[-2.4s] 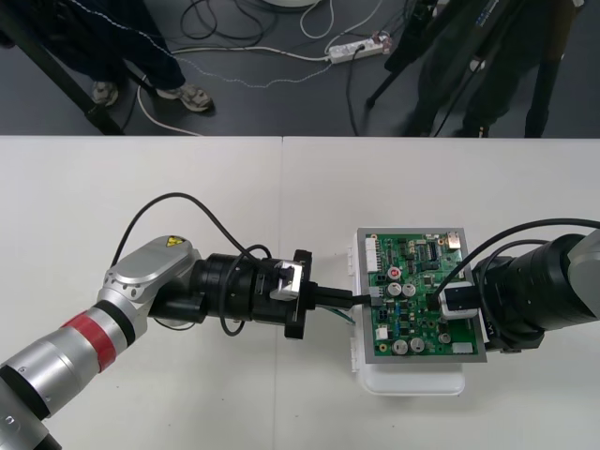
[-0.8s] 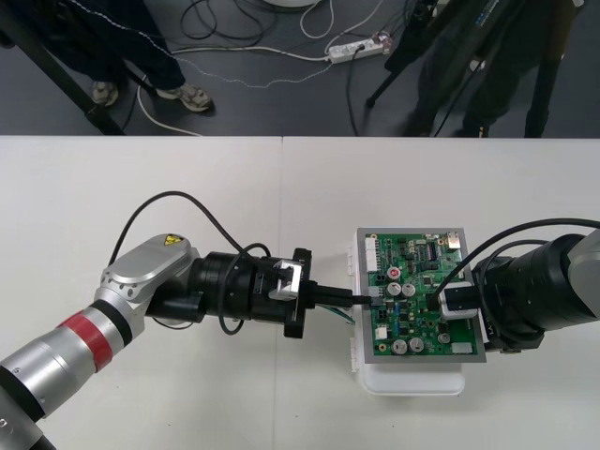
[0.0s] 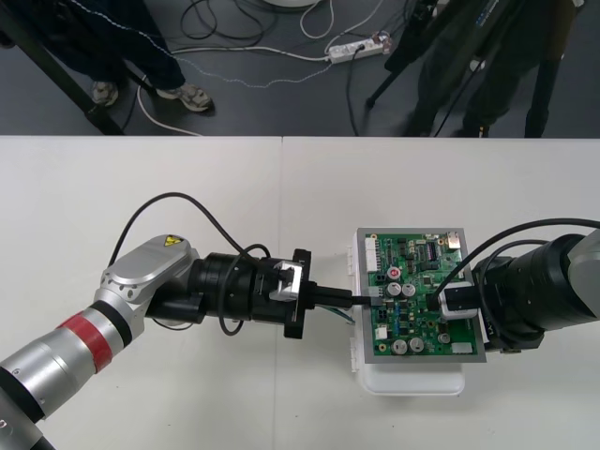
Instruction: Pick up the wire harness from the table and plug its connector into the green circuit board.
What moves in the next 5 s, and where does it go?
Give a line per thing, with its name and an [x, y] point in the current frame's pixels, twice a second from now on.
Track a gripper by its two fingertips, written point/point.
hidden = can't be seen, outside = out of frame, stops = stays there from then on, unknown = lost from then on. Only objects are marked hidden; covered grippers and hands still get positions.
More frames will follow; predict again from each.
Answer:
robot's left gripper: [345, 308]/[345, 306] [345, 308]/[345, 306] [345, 309]/[345, 307] [352, 311]/[352, 309] [354, 310]/[354, 308] [356, 310]/[356, 308] [354, 333]/[357, 283] [306, 320]/[312, 267] [241, 274]/[246, 221] [187, 222]/[192, 166] [162, 194]/[166, 134]
robot's right gripper: [478, 339]/[465, 280] [478, 339]/[465, 280] [478, 339]/[465, 280] [478, 339]/[465, 280] [478, 339]/[465, 280] [480, 340]/[466, 281] [504, 330]/[488, 273] [531, 302]/[521, 243] [528, 277]/[523, 209] [511, 271]/[505, 188] [502, 265]/[504, 173]

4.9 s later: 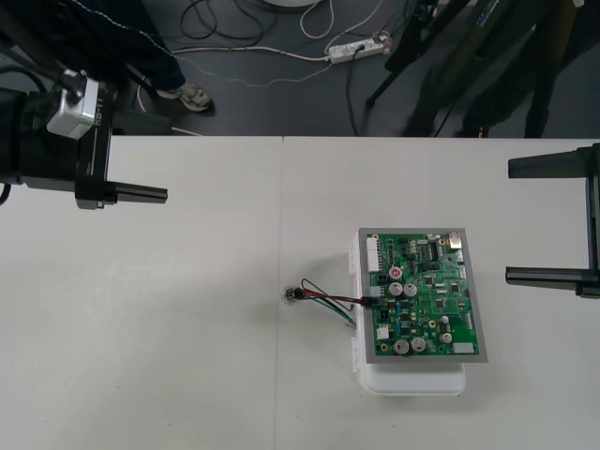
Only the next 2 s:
robot's right gripper: [504, 264]/[506, 172] [487, 276]/[486, 185] stops

